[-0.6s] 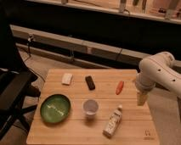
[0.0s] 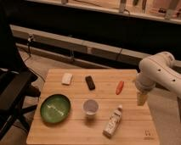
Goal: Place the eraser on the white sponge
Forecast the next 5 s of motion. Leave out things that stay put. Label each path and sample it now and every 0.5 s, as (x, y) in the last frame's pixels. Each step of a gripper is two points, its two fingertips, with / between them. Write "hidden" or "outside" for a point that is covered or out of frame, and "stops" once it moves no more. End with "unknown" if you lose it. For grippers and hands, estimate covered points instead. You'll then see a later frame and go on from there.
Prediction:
robot's right gripper: (140, 105)/(134, 84) (140, 105)/(134, 84) (140, 105)/(134, 84) (140, 105)/(134, 84) (137, 101)/(132, 81) (134, 100)/(129, 81) (130, 99)/(125, 79) (122, 96)/(116, 78) (118, 96)/(110, 78) (111, 95)/(102, 77) (107, 94)/(98, 77)

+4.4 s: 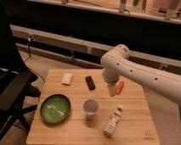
robot's right gripper: (112, 95)/(103, 77) (108, 94)/(99, 77) (106, 93)/(97, 76) (105, 91)/(96, 75) (104, 90)/(95, 73) (102, 88)/(94, 72) (101, 86)/(92, 71) (100, 85)/(91, 70) (99, 83)/(90, 69) (98, 82)/(88, 68) (96, 81)/(87, 67)

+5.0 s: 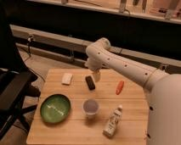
robot's right gripper: (96, 81)/(87, 67) (96, 81)/(86, 67) (96, 81)/(86, 68) (95, 81)/(86, 68) (96, 82)/(86, 68) (96, 82)/(87, 69) (97, 82)/(87, 70) (97, 83)/(87, 71) (97, 84)/(87, 72) (97, 84)/(86, 72) (97, 84)/(86, 73)

